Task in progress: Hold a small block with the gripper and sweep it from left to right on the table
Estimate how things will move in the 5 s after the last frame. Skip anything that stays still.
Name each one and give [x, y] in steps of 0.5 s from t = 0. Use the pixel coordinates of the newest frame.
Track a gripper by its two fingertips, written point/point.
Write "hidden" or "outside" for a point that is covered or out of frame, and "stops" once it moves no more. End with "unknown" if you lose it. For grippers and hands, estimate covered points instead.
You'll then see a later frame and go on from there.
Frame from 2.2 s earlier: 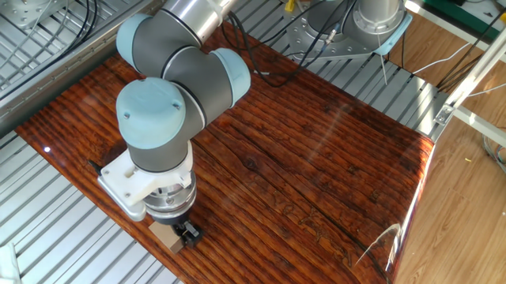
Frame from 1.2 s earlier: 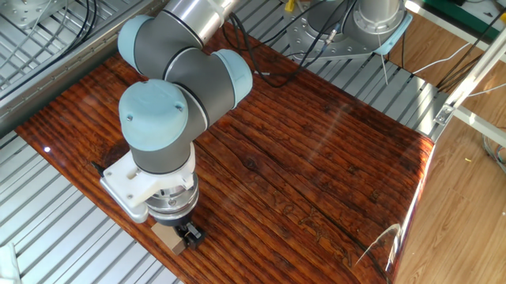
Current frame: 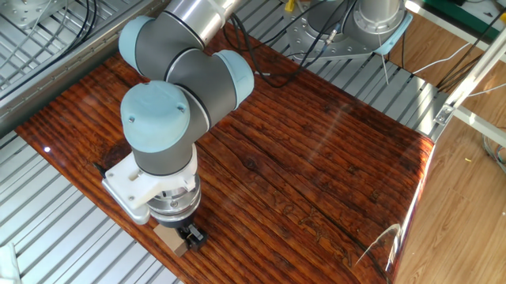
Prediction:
small tan block: [172, 239] [172, 240] [173, 240] [174, 241] [175, 242] [176, 243] [177, 245] [178, 247] [179, 248] stops
gripper: [182, 234]/[182, 234] [183, 235]/[182, 234] [183, 235]/[183, 235] [184, 236]/[184, 236] [185, 237]/[185, 237] [186, 238]/[186, 238] [187, 240]/[187, 239] [189, 242]/[188, 242] [190, 244]/[189, 243] stops

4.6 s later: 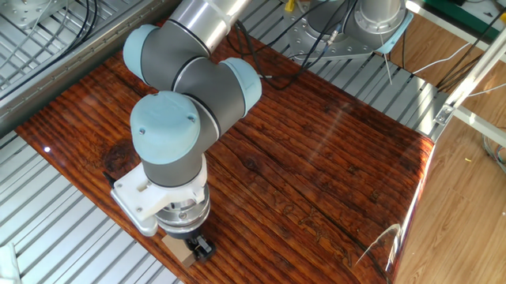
small tan block: [180, 249] [182, 251] [183, 253] [184, 255] [185, 257] [187, 259] [188, 260] [189, 261] [191, 262] [192, 263] [195, 266]
gripper: [191, 245]/[191, 245] [192, 247]/[192, 246] [194, 249]/[193, 249] [195, 251]/[194, 250] [196, 252]/[195, 251] [197, 254]/[197, 253] [200, 257]/[199, 256] [201, 258]/[200, 258] [202, 259]/[202, 258] [204, 260]/[204, 259] [206, 262]/[206, 261]

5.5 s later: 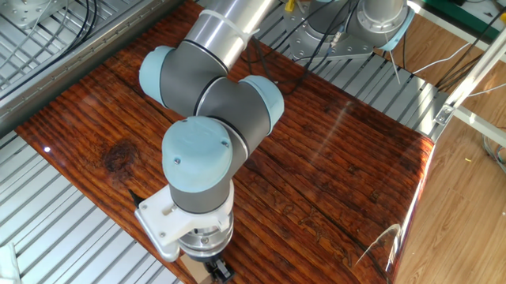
small tan block: [198, 268] [200, 271] [204, 274] [207, 278] [212, 281] [214, 282] [215, 282] [217, 282] hidden hidden hidden
gripper: [209, 265]/[209, 264] [212, 268]/[211, 267] [215, 271]/[214, 271] [219, 276]/[219, 275] [223, 282]/[223, 281] outside outside [229, 282]/[228, 282] [226, 281]/[226, 280] [226, 279]/[217, 270] outside/[209, 272]

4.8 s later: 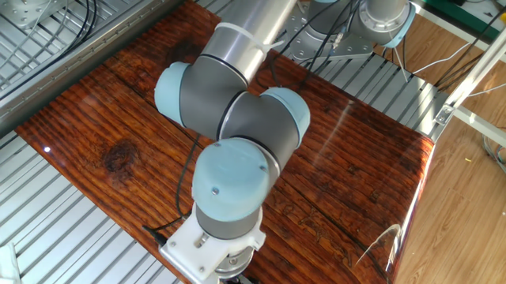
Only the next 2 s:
gripper: outside/[212, 269] outside/[206, 272] outside/[200, 256] outside/[200, 257] outside/[200, 261]

